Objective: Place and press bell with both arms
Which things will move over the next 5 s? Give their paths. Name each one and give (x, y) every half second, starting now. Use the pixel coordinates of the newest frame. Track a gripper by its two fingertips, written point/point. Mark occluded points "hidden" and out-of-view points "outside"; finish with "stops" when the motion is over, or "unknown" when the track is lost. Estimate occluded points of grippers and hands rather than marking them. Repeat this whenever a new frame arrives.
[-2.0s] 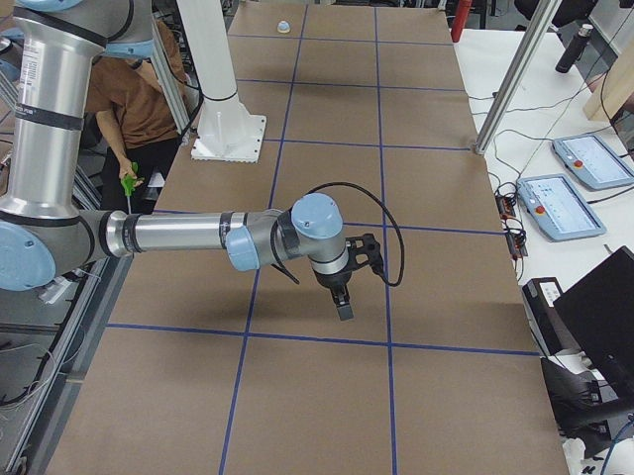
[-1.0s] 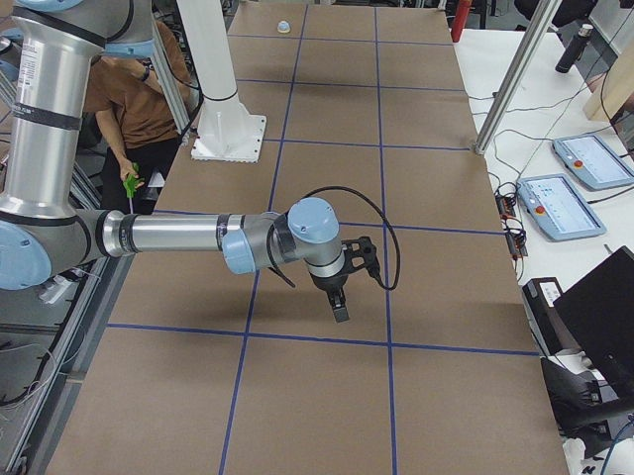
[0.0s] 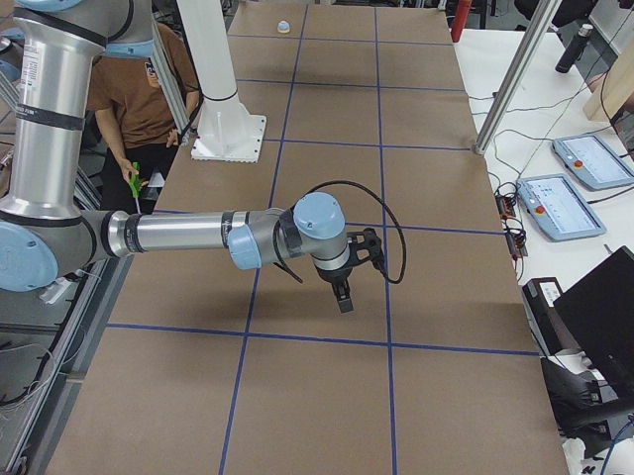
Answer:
robot's left gripper: outside outside/(333, 2) (312, 10)/(310, 17) (300, 14)/(296, 22) (294, 18)/(289, 25) (291, 21)/(285, 28) (289, 22)/(283, 29) (287, 24)/(281, 31) stops

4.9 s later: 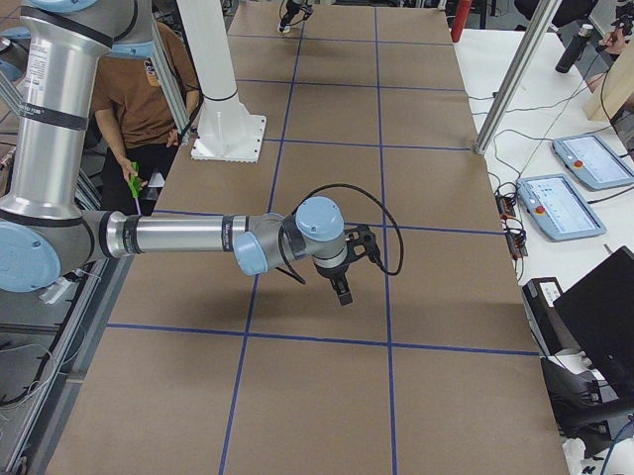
small blue and white bell: (283, 27) (283, 28) (283, 30) (293, 39) (316, 58) (339, 76) (355, 102) (352, 128) (350, 138) stops
robot's left gripper: (285, 27)/(278, 33) (283, 29)/(279, 34) (281, 32)/(276, 35) (290, 39)/(286, 41) (317, 50)/(313, 53) (346, 67)/(344, 73) (355, 102)/(354, 109) (352, 131)/(352, 140) (348, 135)/(348, 145) stops

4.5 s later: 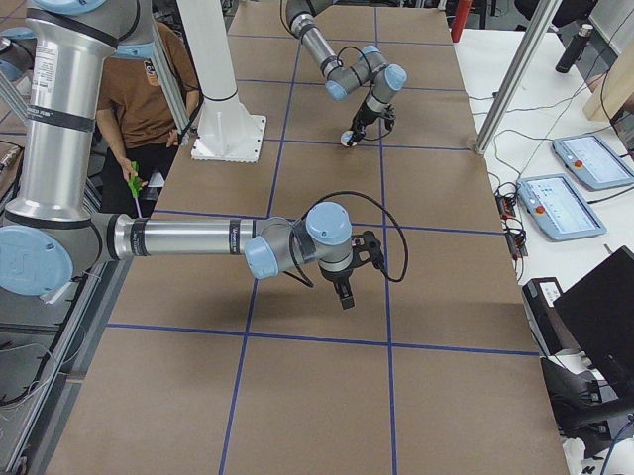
robot's left gripper: (348, 136)/(348, 146) (348, 136)/(348, 146) (354, 130)/(354, 142) (363, 96)/(363, 106) (361, 58)/(361, 66) (361, 49)/(362, 56) (361, 48)/(361, 56) (361, 48)/(361, 55) (361, 47)/(361, 55) (361, 46)/(362, 54) (363, 41)/(362, 49)
robot's right gripper: (336, 271)/(346, 301) (335, 269)/(346, 299) (346, 254)/(358, 282) (373, 201)/(378, 226) (361, 160)/(361, 171) (353, 134)/(353, 134) (351, 131)/(351, 131) (349, 135)/(349, 135) (349, 137)/(349, 137) (351, 134)/(351, 134) (356, 149)/(356, 149)

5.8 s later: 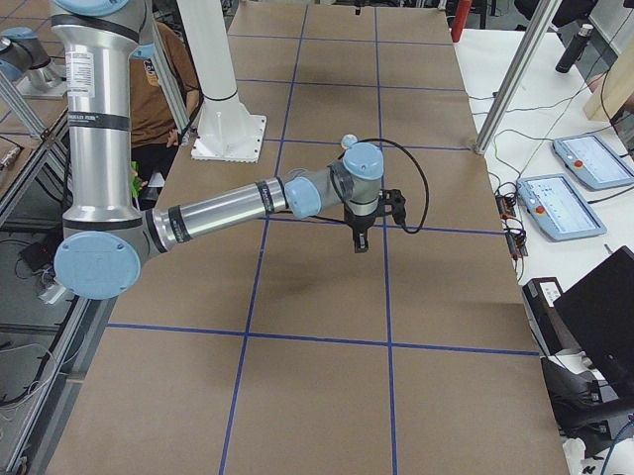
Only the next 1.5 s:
robot's left gripper: (360, 10)/(356, 17) outside/(350, 6) outside/(348, 6) outside/(348, 0)
robot's right gripper: (357, 236)/(359, 248) (340, 270)/(344, 297) (340, 272)/(345, 305) (345, 272)/(351, 304)

